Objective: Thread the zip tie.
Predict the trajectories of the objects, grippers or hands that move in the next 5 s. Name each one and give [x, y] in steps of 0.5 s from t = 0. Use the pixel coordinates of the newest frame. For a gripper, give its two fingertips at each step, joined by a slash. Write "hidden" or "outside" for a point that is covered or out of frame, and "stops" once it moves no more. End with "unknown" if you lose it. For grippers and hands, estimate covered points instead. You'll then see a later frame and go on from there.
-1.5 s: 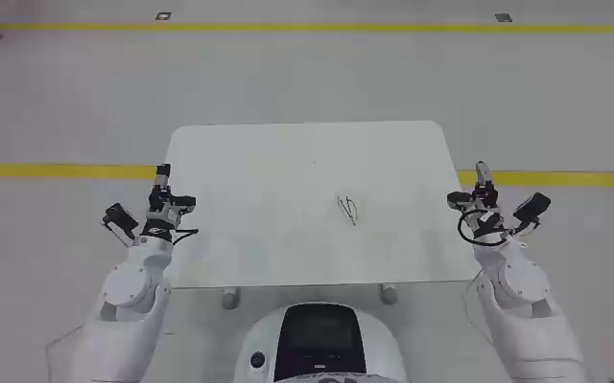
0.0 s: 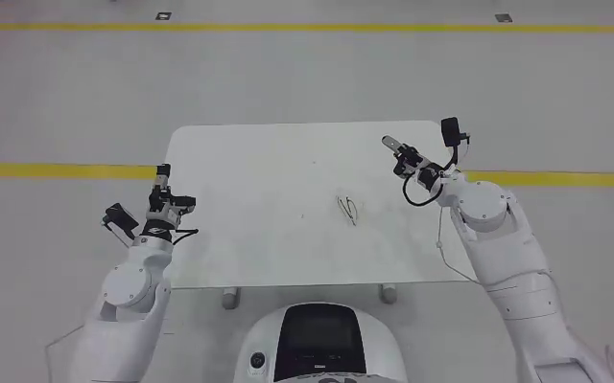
robot's right gripper: [383, 137]/[398, 165] [383, 137]/[398, 165] [348, 156]/[385, 166] [344, 157]/[382, 165] [326, 189]/[369, 183] [323, 197]/[366, 188] [321, 204]/[365, 196] [315, 208]/[359, 196] [314, 208]/[358, 196] [316, 208]/[360, 196] [322, 205]/[360, 193]

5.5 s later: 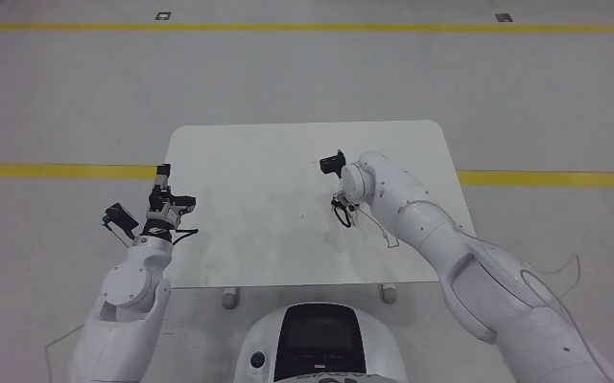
black zip tie: [343, 209] [343, 209] [343, 209] [343, 209] [343, 209] [343, 208] [341, 206] [339, 204] [333, 200] [325, 194] [313, 184]
robot's right gripper: [337, 208]/[347, 205] [337, 214]/[346, 211] [332, 219]/[345, 214] [335, 218]/[342, 216] [335, 218]/[343, 215] [340, 219]/[341, 219] [341, 214]/[342, 214] [339, 208]/[339, 208] [334, 205]/[335, 205] [321, 193]/[321, 193] [310, 185]/[310, 185]

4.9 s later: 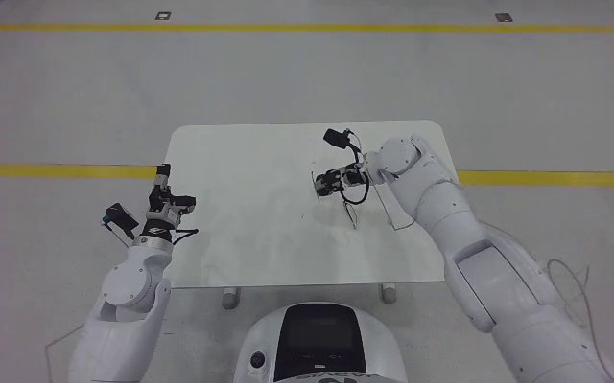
black zip tie: [316, 187] [304, 173] [299, 164] [295, 164] [290, 171] [288, 176] stops
robot's left gripper: [186, 199]/[163, 166] [214, 203]/[204, 171] [237, 199]/[233, 169] [245, 200]/[241, 172] [255, 197]/[252, 169] [264, 198]/[264, 171] [266, 196]/[266, 171] [268, 196]/[269, 172] [273, 189]/[274, 179] [275, 188]/[276, 183] [277, 188]/[277, 188]
robot's right gripper: [313, 188]/[314, 188] [302, 173]/[303, 174] [297, 162]/[297, 163] [292, 163]/[293, 163] [289, 172]/[289, 172] [286, 180]/[286, 180] stops

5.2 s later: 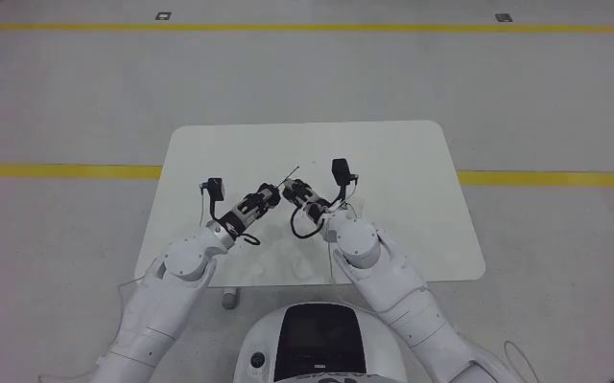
black zip tie: [285, 179] [276, 180] [272, 184] [265, 192] [265, 212] [268, 215] stops
robot's left gripper: [275, 188]/[275, 187] [268, 188]/[268, 188] [260, 192]/[260, 192] [251, 201]/[251, 201] [249, 217]/[249, 217] [252, 227]/[252, 227] stops
robot's right gripper: [285, 181]/[287, 183] [286, 166]/[302, 195] [292, 164]/[304, 196] [288, 172]/[298, 207] [288, 177]/[288, 220] [292, 178]/[289, 223] [298, 182]/[291, 224] [285, 204]/[284, 218] [284, 210]/[284, 214] stops

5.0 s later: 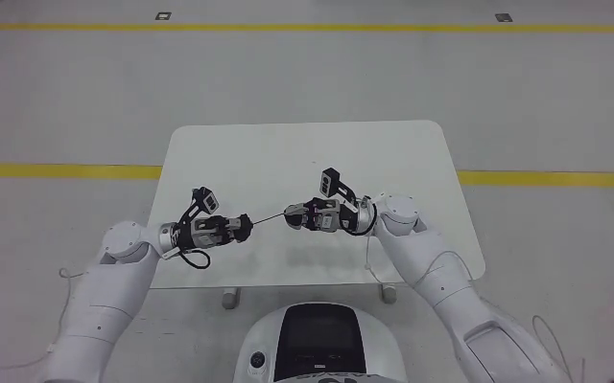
black zip tie: [270, 218] [269, 219] [268, 219] [265, 220] [257, 223] [255, 224] [255, 226] [254, 229] [252, 233] [250, 234] [247, 225]
robot's left gripper: [252, 224]/[252, 223] [255, 229]/[251, 217] [256, 240]/[239, 209] [262, 237]/[241, 206] [266, 235]/[245, 203] [268, 234]/[249, 204] [268, 224]/[265, 218] [268, 226]/[266, 222] [267, 228]/[267, 228] [261, 232]/[261, 232] [256, 216]/[256, 216]
robot's right gripper: [284, 212]/[284, 213] [285, 211]/[285, 211] [288, 208]/[288, 209] [281, 213]/[281, 213] [272, 216]/[272, 216] [268, 220]/[268, 220] [271, 222]/[271, 222] [271, 225]/[271, 226] [269, 228]/[269, 229] [291, 205]/[287, 239] [293, 203]/[289, 242]

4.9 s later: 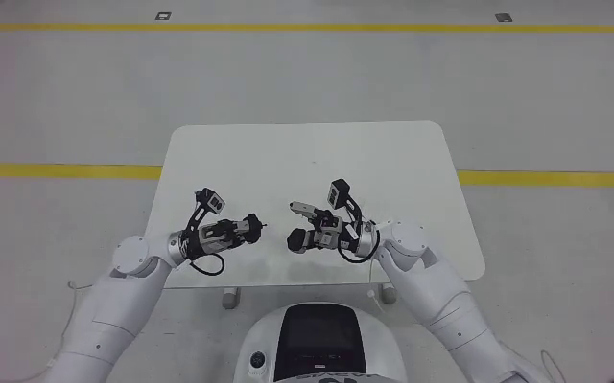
black zip tie: [249, 229] [238, 211] [236, 207] [233, 203] stops
robot's left gripper: [261, 224]/[261, 223] [250, 206]/[249, 206] [243, 194]/[243, 193] stops
robot's right gripper: [293, 203]/[289, 242] [293, 203]/[289, 242] [293, 203]/[289, 242] [299, 198]/[323, 221] [301, 197]/[340, 205] [310, 189]/[353, 193] [312, 200]/[357, 197] [314, 208]/[358, 203] [324, 208]/[354, 205] [340, 210]/[350, 208] [341, 213]/[351, 212]

